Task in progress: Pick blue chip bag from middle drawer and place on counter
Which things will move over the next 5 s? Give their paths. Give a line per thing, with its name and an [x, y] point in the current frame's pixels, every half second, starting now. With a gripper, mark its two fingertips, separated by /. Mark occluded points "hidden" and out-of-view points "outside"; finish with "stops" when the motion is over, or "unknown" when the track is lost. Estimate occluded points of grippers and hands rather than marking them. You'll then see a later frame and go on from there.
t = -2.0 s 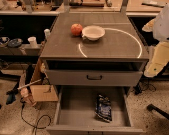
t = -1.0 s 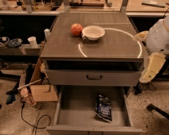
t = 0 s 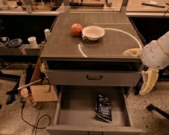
robot gripper with yellow fingers: [123, 54]/[141, 94] [122, 56]/[139, 96] [123, 60]/[137, 98] [121, 64]/[135, 100] [120, 70]/[132, 105] [119, 74]/[129, 108] [119, 76]/[128, 109] [117, 80]/[125, 113] [115, 86]/[121, 118] [114, 91]/[118, 121] [114, 93]/[116, 123]

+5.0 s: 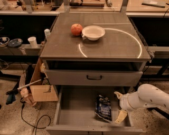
robot gripper with yellow fingers: [114, 93]/[116, 123] [112, 92]/[112, 122] [108, 91]/[109, 120] [105, 91]/[106, 118] [105, 93]/[105, 119] [104, 96]/[104, 120] [104, 97]/[104, 121] [104, 99]/[102, 121] [103, 101]/[102, 119] [102, 102]/[101, 117] [102, 103]/[102, 116]

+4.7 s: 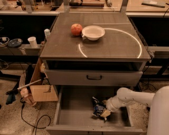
blue chip bag: [100, 108] [102, 108] [104, 108] [105, 107] [107, 105] [108, 102] [109, 102] [108, 101] [107, 95] [109, 92] [111, 88]
robot gripper with yellow fingers: [101, 103]/[101, 116] [103, 103]/[103, 116] [104, 103]/[104, 116] [106, 102]/[106, 115] [107, 100]/[108, 114] [109, 97]/[110, 112] [109, 97]/[111, 112] [108, 95]/[110, 111] [107, 89]/[109, 105] [109, 85]/[111, 101] [111, 81]/[114, 97]

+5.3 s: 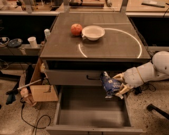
blue chip bag: [112, 85] [113, 81] [115, 77] [116, 74] [118, 67] [119, 54] [120, 38] [116, 34] [113, 37] [111, 44] [110, 45]
robot gripper with yellow fingers: [112, 78]/[116, 95] [114, 73]/[118, 90] [116, 69]/[120, 87] [117, 66]/[122, 85] [119, 58]/[123, 78] [121, 45]/[126, 66] [123, 29]/[127, 51] [119, 25]/[122, 45] [115, 28]/[118, 47] [112, 36]/[114, 52] [111, 37]/[114, 53]

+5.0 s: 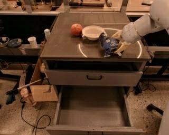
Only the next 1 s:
robot gripper with yellow fingers: [111, 37]/[114, 53] [110, 35]/[115, 55] [108, 29]/[119, 60]

